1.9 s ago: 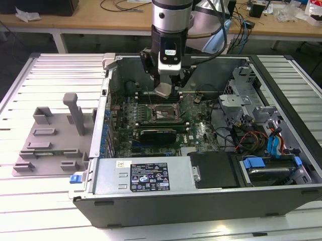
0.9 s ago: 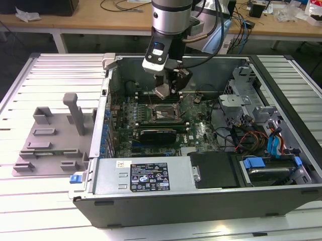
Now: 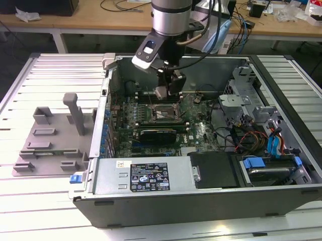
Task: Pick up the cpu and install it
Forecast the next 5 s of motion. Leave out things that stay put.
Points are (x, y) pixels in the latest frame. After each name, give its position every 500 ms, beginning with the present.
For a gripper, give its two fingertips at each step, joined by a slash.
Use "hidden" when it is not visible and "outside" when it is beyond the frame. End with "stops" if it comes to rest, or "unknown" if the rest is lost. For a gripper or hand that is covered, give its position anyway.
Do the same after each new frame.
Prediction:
square silver CPU: (163, 92) (163, 93) (163, 94) (163, 95) (163, 97) (163, 99) (163, 101) (163, 103) stops
gripper: (170, 100)/(163, 89) (168, 101)/(164, 90) (167, 101)/(165, 90) (168, 102)/(165, 91) (168, 105)/(165, 94) (167, 107)/(164, 96) (167, 109)/(164, 98) (167, 111)/(164, 100) (167, 111)/(164, 100) stops

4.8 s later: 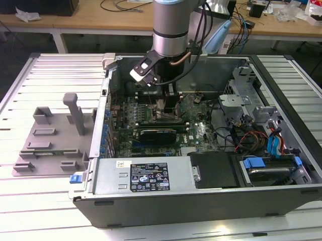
square silver CPU: (165, 104) (164, 105) (164, 107) (164, 108) (164, 110) stops
gripper: (168, 113)/(166, 102) (167, 113)/(165, 102) (167, 114)/(165, 103) (167, 116)/(165, 105) (167, 117)/(165, 106) (167, 118)/(165, 108) stops

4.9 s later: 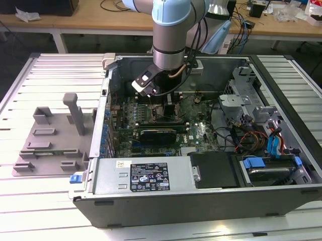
gripper: (167, 119)/(165, 109) (167, 120)/(165, 108) (167, 120)/(165, 108) (167, 119)/(165, 107) (167, 118)/(165, 106) (167, 117)/(165, 105) (167, 115)/(166, 108) (166, 111)/(166, 111) stops

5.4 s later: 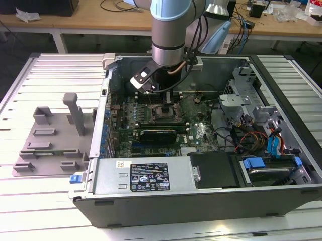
gripper: (165, 112)/(165, 112) (165, 112)/(165, 112) (165, 112)/(165, 112) (165, 112)/(165, 112) (165, 113)/(165, 112) (165, 112)/(165, 112) (166, 107)/(166, 107) (166, 104)/(166, 104) stops

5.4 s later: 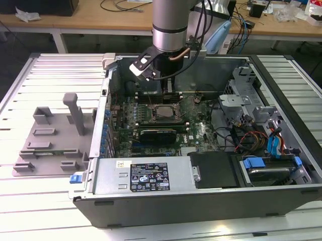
gripper: (166, 103)/(166, 103) (166, 102)/(166, 102) (167, 101)/(166, 101) (167, 100)/(167, 100) (173, 99)/(173, 98) (179, 98)/(179, 98) (186, 98)/(186, 98) (195, 98)/(195, 98) (201, 98)/(201, 98) (201, 101)/(201, 101) (200, 103)/(200, 103)

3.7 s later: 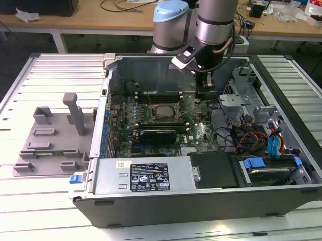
metal CPU socket load plate: (186, 105) (186, 105) (185, 105) (184, 105) (184, 104) (180, 104) (176, 104) (173, 106) (170, 108) (167, 110) (165, 111)
gripper: (199, 98)/(199, 98) (201, 99)/(201, 99) (201, 102)/(201, 101) (199, 103)/(199, 103) (193, 103)/(193, 103) (187, 103)/(187, 103) (182, 104)/(182, 103) (179, 104)/(179, 104) (177, 104)/(177, 104) (177, 104)/(176, 104) (173, 104)/(173, 104)

